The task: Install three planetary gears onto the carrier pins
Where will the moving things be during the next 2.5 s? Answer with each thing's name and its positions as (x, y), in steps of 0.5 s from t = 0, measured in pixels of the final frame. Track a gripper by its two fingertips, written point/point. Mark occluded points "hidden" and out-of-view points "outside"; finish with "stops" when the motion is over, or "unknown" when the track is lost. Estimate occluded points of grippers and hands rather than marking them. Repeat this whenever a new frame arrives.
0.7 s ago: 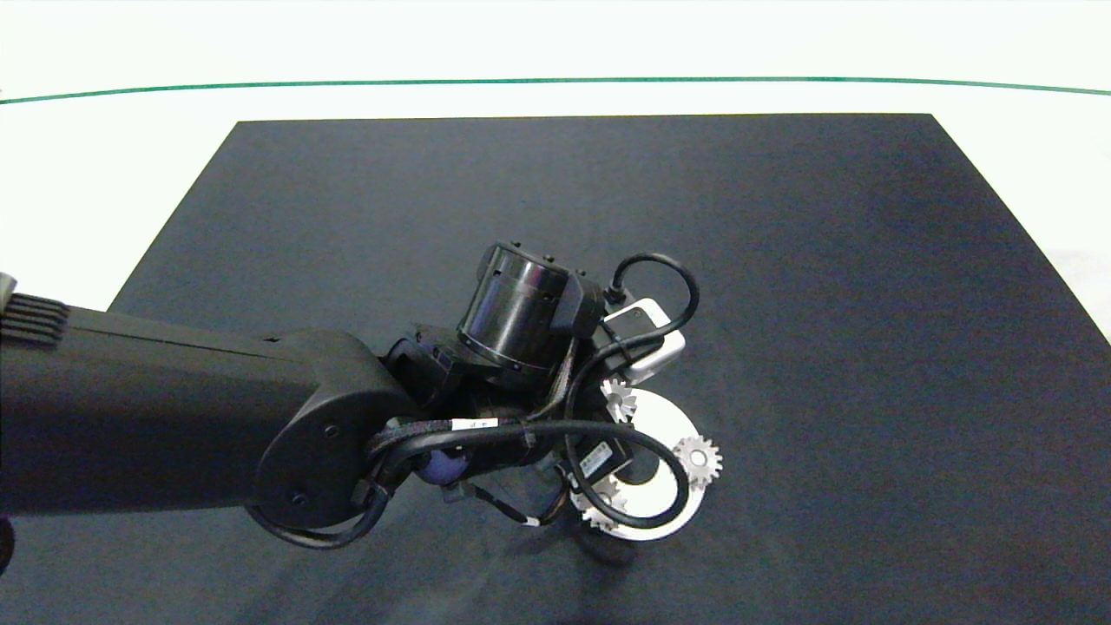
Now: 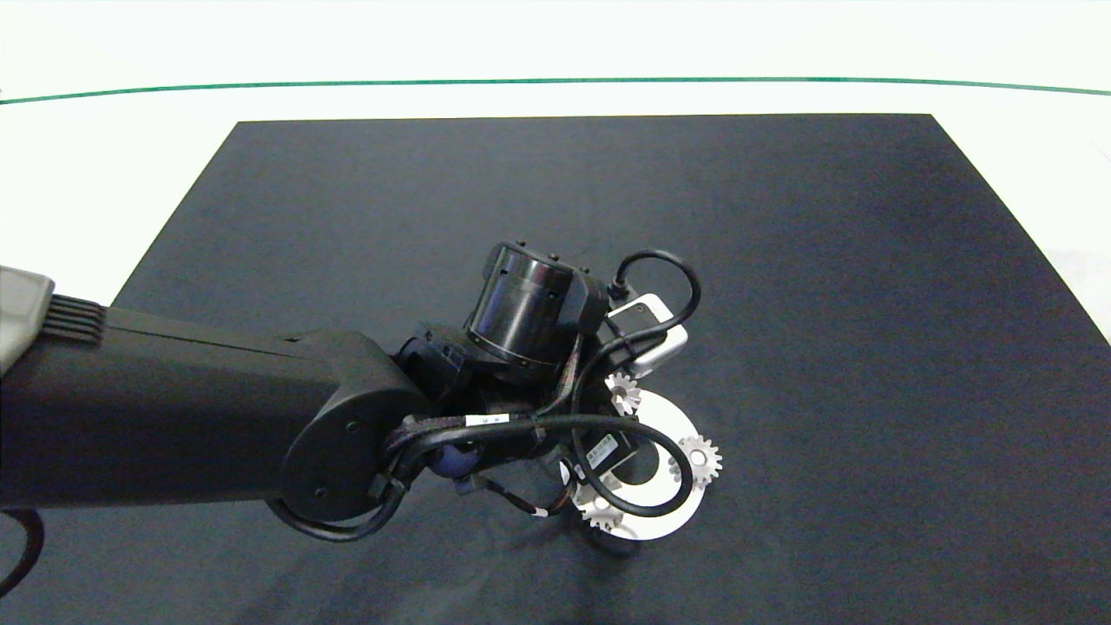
robot's left gripper: (619, 402)/(621, 405) (613, 400)/(615, 403) (612, 400)/(614, 403) (587, 361)/(643, 449) (546, 330)/(609, 406) (216, 257)/(319, 310)

